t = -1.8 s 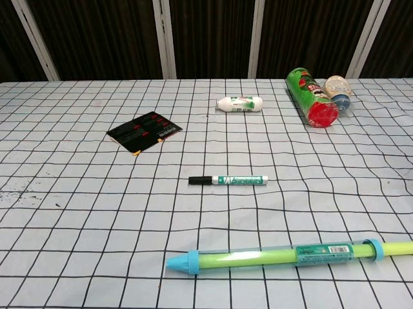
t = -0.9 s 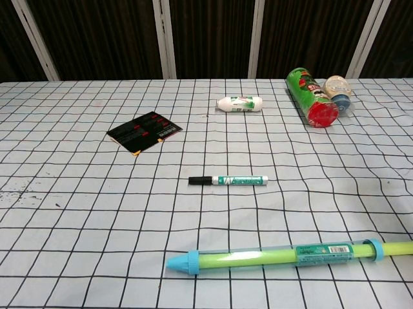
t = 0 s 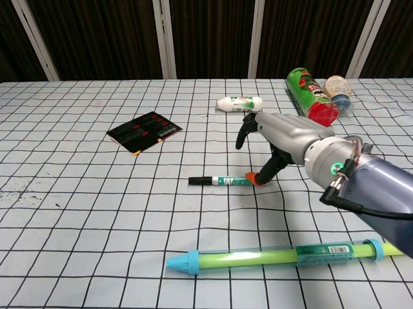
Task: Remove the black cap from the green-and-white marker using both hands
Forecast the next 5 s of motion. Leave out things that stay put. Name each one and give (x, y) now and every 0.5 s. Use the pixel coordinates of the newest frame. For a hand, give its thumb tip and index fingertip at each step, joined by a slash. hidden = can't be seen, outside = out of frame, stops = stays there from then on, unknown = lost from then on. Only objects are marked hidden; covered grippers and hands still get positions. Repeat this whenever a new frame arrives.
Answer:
green-and-white marker: (235, 180) (235, 180) (235, 180) (235, 180) (234, 183) (229, 174) (214, 151) (171, 113) (133, 95) (114, 96) (108, 98)
black marker cap: (200, 181) (200, 181) (200, 181) (200, 181) (200, 182) (194, 171) (170, 147) (118, 110) (72, 92) (46, 94) (40, 94)
right robot hand: (247, 176)/(238, 147) (245, 186)/(240, 166) (245, 187)/(243, 172) (246, 188)/(245, 174) (247, 189)/(247, 177) (243, 180)/(244, 168) (229, 160)/(231, 144) (192, 122)/(196, 105) (157, 104)/(163, 86) (138, 105)/(145, 87) (133, 108)/(141, 89)

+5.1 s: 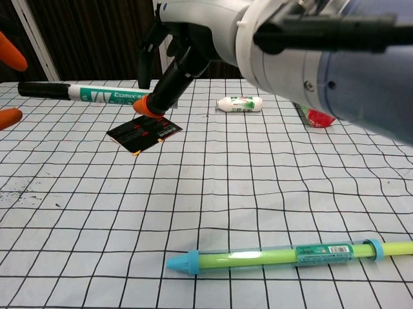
green-and-white marker: (111, 95) (117, 95) (116, 95) (115, 95) (115, 95) (115, 96) (116, 98) (116, 99) (124, 100) (155, 114) (201, 143)
black marker cap: (44, 91) (48, 93) (46, 91) (44, 88) (44, 86) (43, 87) (46, 89) (45, 91) (41, 93) (12, 98) (10, 124)
left robot hand: (19, 115)/(24, 67) (33, 111)/(37, 62) (42, 106)/(39, 72) (45, 100)/(42, 77) (46, 98)/(49, 74) (48, 100)/(57, 65) (53, 103)/(62, 71) (53, 104)/(54, 79) (48, 105)/(47, 82) (15, 109)/(12, 86) (9, 132)/(8, 114)
right robot hand: (136, 106)/(144, 87) (141, 105)/(148, 86) (141, 105)/(148, 87) (141, 107)/(149, 89) (141, 107)/(149, 89) (141, 110)/(149, 91) (142, 111)/(150, 93) (142, 111)/(150, 93) (149, 112)/(157, 94) (180, 125)/(186, 108) (220, 151)/(224, 136)

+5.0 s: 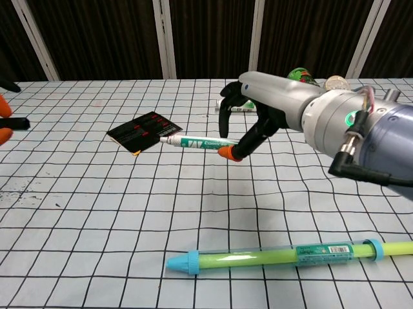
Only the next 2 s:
green-and-white marker: (201, 143) (216, 168) (215, 177) (201, 168) (199, 167)
black marker cap: (10, 124) (70, 139) (103, 179) (89, 192) (89, 192)
left robot hand: (9, 132)/(8, 114) (70, 145)/(72, 131) (74, 147)/(70, 79) outside outside
right robot hand: (220, 151)/(224, 136) (230, 174)/(233, 161) (244, 178)/(237, 118) (321, 111)/(314, 37) outside

